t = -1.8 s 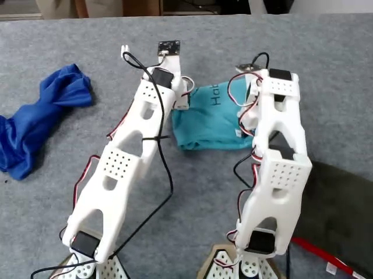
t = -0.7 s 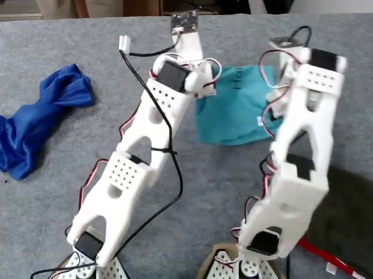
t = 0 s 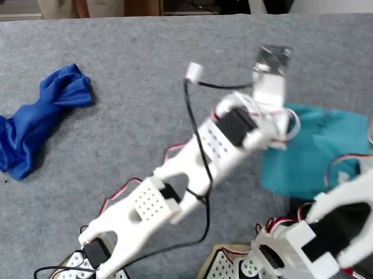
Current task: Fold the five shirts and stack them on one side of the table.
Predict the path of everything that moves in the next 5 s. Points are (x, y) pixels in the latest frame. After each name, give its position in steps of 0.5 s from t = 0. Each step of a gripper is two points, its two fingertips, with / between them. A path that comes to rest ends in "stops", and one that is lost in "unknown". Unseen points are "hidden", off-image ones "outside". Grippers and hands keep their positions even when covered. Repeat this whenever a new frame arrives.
teal shirt: (321, 153) (341, 189) (353, 211) (353, 214) stops
left gripper: (269, 136)/(272, 137) (295, 170)/(298, 171) (309, 191)/(315, 194) (306, 191)/(318, 197) (278, 163)/(302, 169) (214, 95)/(256, 93) (192, 79)/(236, 74) (190, 78)/(234, 73) (190, 78)/(234, 73) (187, 76)/(231, 71) (178, 71)/(220, 66)
right gripper: (372, 167)/(372, 166) outside outside outside outside (321, 194)/(345, 177) (322, 194)/(345, 179) (333, 189)/(346, 182) (351, 188)/(357, 185) outside outside

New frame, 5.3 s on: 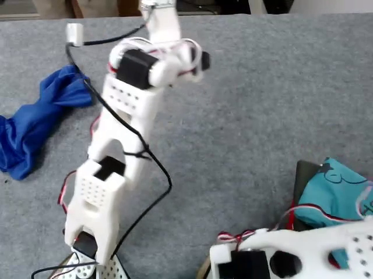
royal blue shirt: (34, 122) (34, 122) (34, 122) (34, 122) (34, 121) (46, 106) (85, 83) (128, 114) (155, 141) stops
left gripper: (166, 66)/(208, 60) (45, 53)/(85, 42) outside outside (2, 138)/(12, 139) (30, 106)/(34, 106) (102, 67)/(106, 67) (111, 78)/(133, 76) (86, 80)/(131, 74) outside outside
right gripper: outside (291, 176)/(321, 157) (218, 137)/(238, 115) (182, 136)/(197, 112) (181, 135)/(196, 112) (208, 130)/(225, 108) (275, 122)/(297, 103) (285, 127)/(305, 108) (281, 129)/(300, 109) (168, 146)/(178, 121) (118, 137)/(122, 125)

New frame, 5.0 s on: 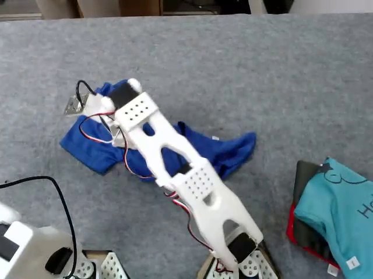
royal blue shirt: (155, 141) (179, 132) (203, 123) (235, 121) (261, 126) (262, 127) (256, 128) (240, 127) (214, 128) (156, 132) (128, 138)
left gripper: outside outside outside (55, 143)/(87, 137) (140, 137)/(170, 141) (198, 154)/(217, 158) (212, 158)/(219, 159) (173, 138)/(178, 139) (123, 120)/(127, 121) (44, 114)/(50, 113) (24, 126)/(36, 121)
right gripper: (118, 137)/(122, 125) (173, 126)/(176, 117) (228, 114)/(230, 109) (283, 113)/(285, 110) (317, 117)/(325, 109) (328, 113)/(342, 98) (330, 112)/(343, 100) (307, 104)/(314, 97) (274, 97)/(277, 94) (213, 97)/(216, 93) (182, 105)/(187, 97)

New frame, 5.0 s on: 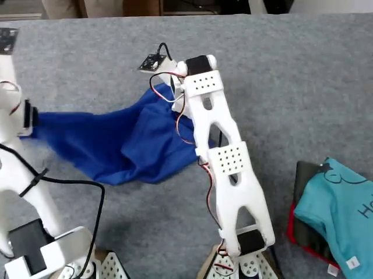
royal blue shirt: (128, 138) (124, 141) (124, 141) (124, 141) (136, 144) (148, 154) (153, 158) stops
left gripper: (24, 126)/(36, 121) (14, 134)/(45, 127) (41, 136)/(72, 130) (42, 139)/(72, 134) (36, 143)/(66, 135) (42, 136)/(71, 126) (44, 137)/(68, 127) (43, 147)/(60, 137) (48, 144)/(59, 138) (47, 135)/(51, 133) (43, 131)/(47, 129)
right gripper: (182, 105)/(187, 97) (213, 114)/(223, 93) (206, 135)/(214, 109) (182, 146)/(186, 125) (208, 154)/(212, 142) (231, 186)/(234, 178) (240, 201)/(243, 195) (240, 201)/(243, 194) (243, 192)/(248, 181) (244, 159)/(257, 139) (218, 116)/(237, 96)

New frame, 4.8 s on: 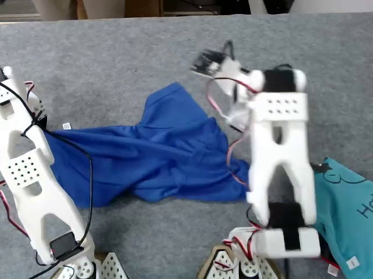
royal blue shirt: (150, 157) (150, 157) (150, 157) (150, 157) (151, 157) (151, 155) (151, 154) (156, 136) (163, 106) (174, 106) (187, 118)
left gripper: (43, 131)/(46, 130) (45, 130)/(48, 128) (52, 130)/(55, 129) (55, 130)/(59, 128) (57, 130)/(60, 128) (57, 130)/(60, 128) (57, 130)/(60, 128) (52, 103)/(56, 101) (45, 58)/(49, 56) (20, 48)/(24, 46) (0, 66)/(3, 64)
right gripper: (240, 128)/(259, 106) (184, 97)/(203, 81) (172, 100)/(187, 88) (178, 92)/(186, 88) (178, 88)/(182, 86) (179, 85)/(183, 83) (180, 81)/(184, 80) (206, 56)/(210, 55) (247, 16)/(253, 16) (301, 15)/(309, 14) (347, 19)/(353, 18)

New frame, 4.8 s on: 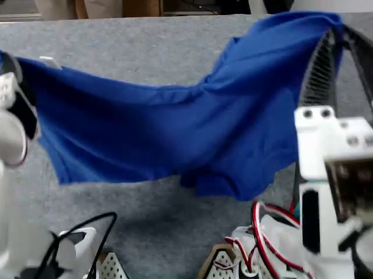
royal blue shirt: (181, 116) (195, 119) (200, 110) (201, 112) (193, 125) (173, 131) (162, 120) (161, 118) (162, 128) (163, 138) (170, 149)
left gripper: (0, 55)/(5, 53) (0, 78)/(1, 76) (0, 88)/(0, 86) (0, 91)/(0, 89) (0, 101)/(1, 100) (5, 104)/(7, 103) (37, 54)/(42, 52) (55, 39)/(60, 38) (56, 58)/(60, 56) (56, 76)/(61, 75) (68, 115)/(73, 113)
right gripper: (335, 28)/(343, 27) (361, 9)/(364, 8) (372, 0)/(372, 0) (372, 12)/(372, 13) (357, 14)/(361, 15) (320, 0)/(329, 0) (235, 0)/(241, 0) (219, 3)/(225, 3) (225, 29)/(230, 28) (230, 55)/(235, 52) (239, 80)/(244, 77)

